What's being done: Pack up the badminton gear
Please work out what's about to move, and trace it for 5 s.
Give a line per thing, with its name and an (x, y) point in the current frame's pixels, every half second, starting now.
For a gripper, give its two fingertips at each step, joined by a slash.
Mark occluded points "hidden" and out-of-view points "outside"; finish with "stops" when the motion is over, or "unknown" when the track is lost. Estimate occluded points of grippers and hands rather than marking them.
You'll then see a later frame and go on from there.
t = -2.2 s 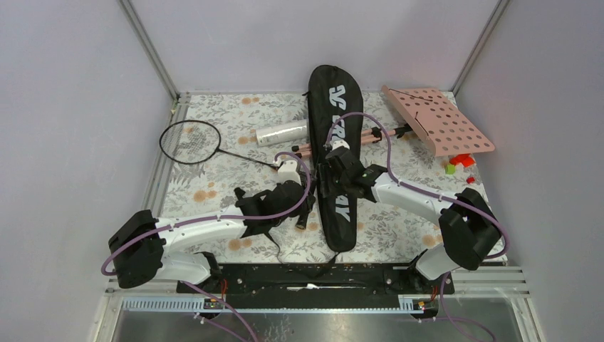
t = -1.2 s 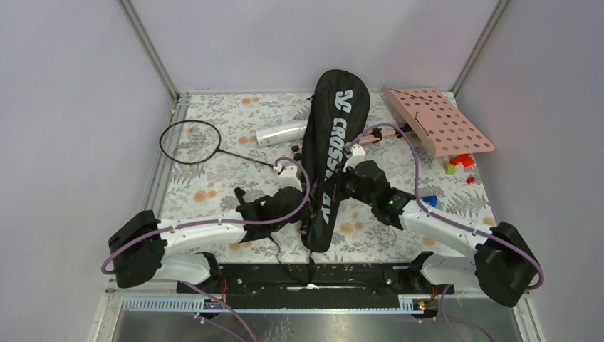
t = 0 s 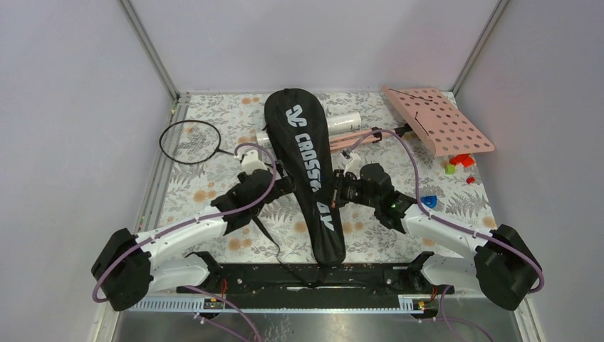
black racket bag: (308, 170) (308, 172) (307, 171) (308, 170) (317, 171) (322, 167) (337, 159) (339, 166) stops
robot's left gripper: (269, 185)/(293, 177) (268, 176)/(288, 166) (289, 163)/(290, 163) (287, 158)/(288, 158) (295, 150)/(295, 150) (298, 146)/(298, 146) (304, 127)/(319, 129) (258, 152)/(283, 147) (239, 163)/(255, 145) (243, 160)/(253, 146) (243, 161)/(251, 153)
robot's right gripper: (311, 196)/(311, 196) (312, 194)/(312, 194) (311, 193)/(311, 193) (327, 200)/(331, 200) (325, 181)/(343, 174) (332, 171)/(332, 171) (358, 167)/(358, 167) (348, 172)/(348, 172) (346, 171)/(346, 171) (349, 168)/(349, 168) (353, 169)/(353, 169)

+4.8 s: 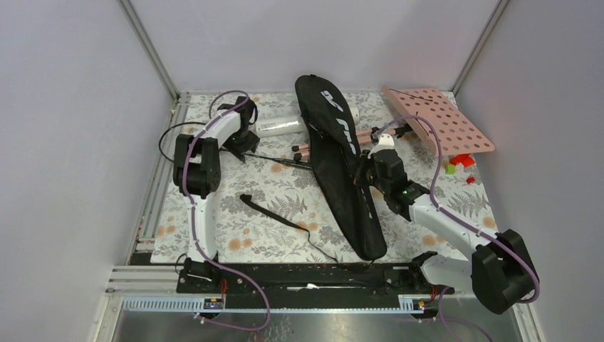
black racket bag: (340, 165) (343, 166) (343, 166) (343, 166) (343, 139) (337, 130) (334, 126) (332, 134) (329, 158) (323, 164) (331, 164)
black badminton racket: (229, 148) (229, 148) (240, 160) (236, 170) (258, 163) (288, 174) (298, 186) (303, 184) (313, 174) (314, 168) (322, 164)
robot's left gripper: (243, 161)/(252, 152) (247, 160)/(252, 154) (247, 167)/(248, 167) (242, 181)/(243, 181) (259, 177)/(259, 177) (287, 182)/(287, 182) (293, 198)/(293, 198) (300, 194)/(301, 194) (308, 168)/(309, 168) (311, 166)/(312, 166) (320, 163)/(321, 163)
robot's right gripper: (351, 168)/(351, 168) (357, 168)/(357, 168) (359, 168)/(359, 168) (357, 167)/(357, 167) (358, 131)/(358, 131) (340, 123)/(340, 123) (335, 118)/(335, 118) (324, 124)/(324, 124) (325, 157)/(325, 157) (317, 156)/(317, 156) (326, 163)/(326, 163)

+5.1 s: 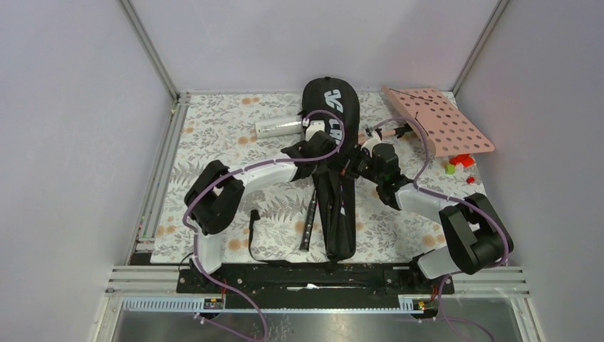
black racket bag: (332, 164) (329, 171) (335, 170) (339, 166) (342, 158) (330, 177) (326, 180) stops
black badminton racket: (323, 163) (317, 173) (325, 172) (332, 167) (339, 159) (325, 180) (321, 185) (318, 189) (319, 187) stops
robot's left gripper: (320, 163)/(321, 163) (296, 191)/(316, 194) (310, 228)/(314, 228) (328, 219)/(332, 218) (337, 215)/(342, 215) (309, 191)/(326, 198) (276, 198)/(297, 192) (299, 187)/(313, 180) (294, 192)/(308, 185) (306, 184)/(318, 178) (316, 175)/(316, 175)
robot's right gripper: (326, 164)/(326, 164) (323, 175)/(323, 175) (323, 174)/(323, 174) (323, 174)/(323, 174) (327, 171)/(327, 171) (326, 182)/(326, 182) (319, 175)/(319, 175) (319, 174)/(319, 174) (323, 171)/(323, 171) stops

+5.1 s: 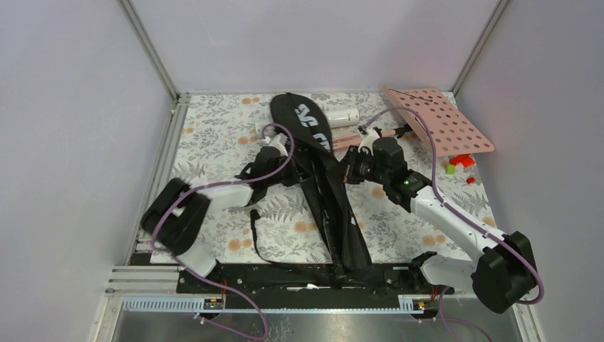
black racket bag: (322, 180) (312, 187) (304, 193) (300, 195) (296, 196) (295, 197) (294, 197) (292, 190) (289, 181) (287, 178) (283, 162)
black badminton racket: (314, 185) (300, 186) (292, 192) (289, 194) (287, 196) (287, 197) (286, 196) (283, 189) (281, 180) (279, 176) (277, 160)
robot's left gripper: (312, 175)/(312, 175) (284, 181)/(284, 181) (281, 185)/(281, 185) (279, 185)/(279, 185) (276, 186)/(277, 186) (277, 186)/(278, 186) (277, 186)/(277, 186) (278, 183)/(278, 183) (278, 178)/(278, 178) (269, 182)/(269, 182) (274, 176)/(275, 176)
robot's right gripper: (328, 171)/(328, 171) (344, 176)/(346, 176) (334, 187)/(356, 181) (320, 247)/(334, 227) (325, 245)/(330, 239) (313, 229)/(313, 229) (321, 244)/(328, 237) (320, 232)/(321, 231) (316, 223)/(318, 222) (316, 222)/(319, 220) (337, 195)/(341, 194)

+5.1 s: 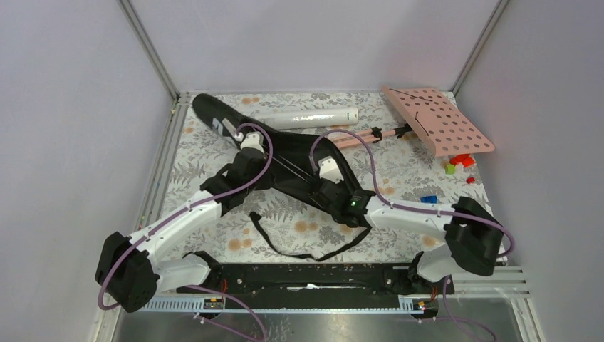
black racket bag: (283, 161) (280, 186) (278, 206) (283, 207) (286, 205) (283, 202) (288, 198) (296, 193) (308, 189) (313, 194) (306, 196)
black badminton racket: (277, 159) (278, 179) (281, 197) (287, 199) (289, 196) (287, 194) (292, 191) (301, 187) (311, 185) (310, 191) (305, 194)
robot's left gripper: (275, 176)/(275, 176) (287, 193)/(287, 193) (281, 209)/(281, 209) (289, 213)/(289, 213) (292, 216)/(292, 216) (295, 220)/(295, 220) (295, 226)/(295, 226) (294, 212)/(294, 212) (281, 188)/(285, 188) (278, 182)/(295, 184) (289, 210)/(307, 207)
robot's right gripper: (338, 193)/(341, 192) (300, 178)/(300, 178) (312, 189)/(334, 177) (324, 218)/(342, 204) (334, 217)/(352, 206) (331, 207)/(350, 195) (325, 210)/(337, 195) (330, 204)/(330, 204) (340, 190)/(340, 190) (340, 187)/(340, 187) (328, 193)/(328, 193)

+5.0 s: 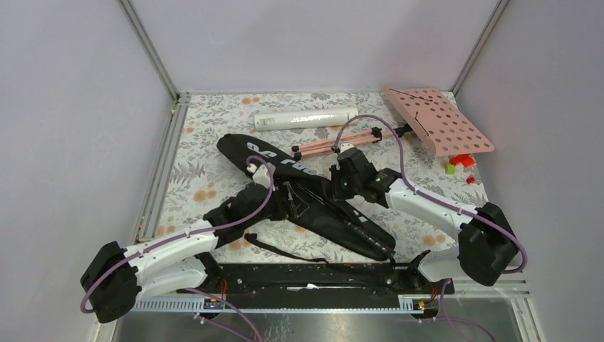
black racket bag: (306, 196) (305, 195) (304, 195) (304, 193) (304, 188) (304, 181) (300, 177) (293, 176) (289, 178) stops
black badminton racket: (305, 194) (304, 193) (303, 193) (303, 191) (302, 187) (299, 182) (294, 176) (289, 175) (285, 177) stops
white shuttlecock tube: (307, 119) (307, 119) (307, 119) (307, 119) (307, 119) (307, 119) (307, 110) (309, 93) stops
robot's left gripper: (289, 206)/(307, 204) (302, 212)/(312, 205) (314, 210)/(319, 205) (323, 204)/(323, 203) (317, 199)/(317, 199) (316, 194)/(316, 194) (300, 185)/(301, 185) (294, 181)/(294, 181) (290, 182)/(290, 182) (288, 183)/(288, 183) (288, 187)/(296, 182)
robot's right gripper: (330, 193)/(330, 193) (323, 197)/(323, 197) (323, 197)/(323, 197) (322, 201)/(322, 201) (322, 205)/(322, 205) (339, 186)/(339, 186) (340, 188)/(348, 184) (321, 220)/(332, 214) (327, 228)/(327, 228) (322, 230)/(322, 230) (324, 234)/(324, 234)

